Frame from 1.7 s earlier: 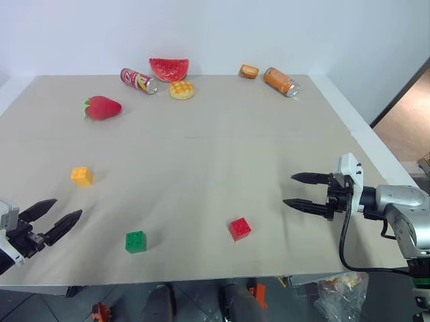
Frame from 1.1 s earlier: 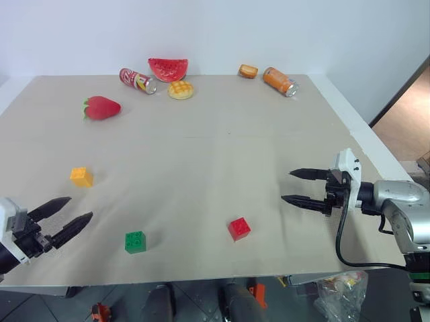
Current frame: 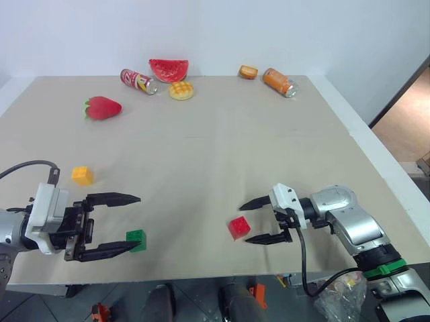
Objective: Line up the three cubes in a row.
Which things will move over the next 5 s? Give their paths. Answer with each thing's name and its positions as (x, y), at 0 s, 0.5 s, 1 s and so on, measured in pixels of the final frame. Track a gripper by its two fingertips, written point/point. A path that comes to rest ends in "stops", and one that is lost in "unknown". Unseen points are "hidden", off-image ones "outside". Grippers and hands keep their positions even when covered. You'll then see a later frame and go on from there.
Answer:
red cube: (239, 229) (242, 207) (245, 186) (240, 189) (234, 196) stops
green cube: (135, 241) (135, 241) (135, 241) (135, 241) (135, 241) (135, 241) (135, 241) (135, 241) (135, 241) (134, 243) (145, 229)
left gripper: (141, 200)/(141, 243) (142, 194)/(144, 234) (143, 188)/(148, 226) (144, 188)/(150, 224) (141, 191)/(148, 225) (127, 201)/(136, 235) (111, 219)/(118, 254) (117, 211)/(127, 240) (126, 221)/(133, 251) (129, 235)/(134, 256) (142, 225)/(147, 241)
right gripper: (239, 209)/(245, 240) (242, 194)/(244, 218) (246, 179)/(243, 195) (241, 182)/(239, 198) (238, 187)/(237, 205) (252, 178)/(254, 204) (255, 167)/(256, 193) (254, 175)/(254, 201) (253, 177)/(254, 204) (254, 177)/(255, 204) (256, 174)/(255, 201)

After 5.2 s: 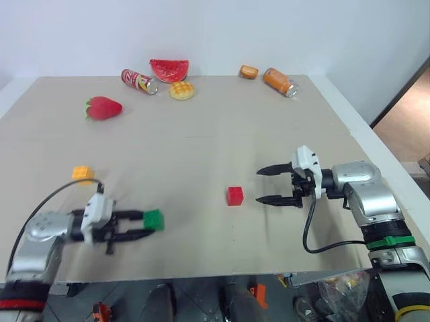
green cube: (153, 220) (182, 195) (192, 196) (195, 196) stops
yellow cube: (81, 176) (81, 176) (81, 176) (81, 176) (81, 176) (81, 176) (81, 176) (81, 176) (81, 176) (81, 176) (110, 173)
left gripper: (150, 215)/(155, 231) (180, 191)/(183, 205) (190, 192)/(192, 205) (190, 191)/(193, 206) (178, 189)/(180, 213) (150, 198)/(157, 225) (87, 205)/(112, 211) (55, 199)/(89, 195) (56, 182)/(91, 181) (66, 174)/(95, 173) (102, 169)/(123, 170)
right gripper: (257, 172)/(255, 199) (278, 164)/(276, 192) (274, 153)/(272, 182) (271, 151)/(268, 179) (269, 148)/(267, 177) (261, 144)/(258, 172) (244, 144)/(244, 174) (235, 143)/(235, 173) (230, 135)/(227, 164) stops

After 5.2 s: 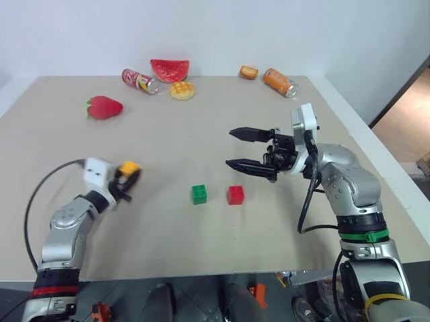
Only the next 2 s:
yellow cube: (130, 170) (164, 198) stops
left gripper: (123, 166)/(140, 170) (167, 190)/(174, 205) (167, 187)/(171, 206) (164, 187)/(168, 212) (158, 188)/(161, 214)
right gripper: (229, 132)/(225, 162) (248, 155)/(246, 185) (255, 162)/(253, 192) (255, 158)/(252, 188) (253, 154)/(251, 184)

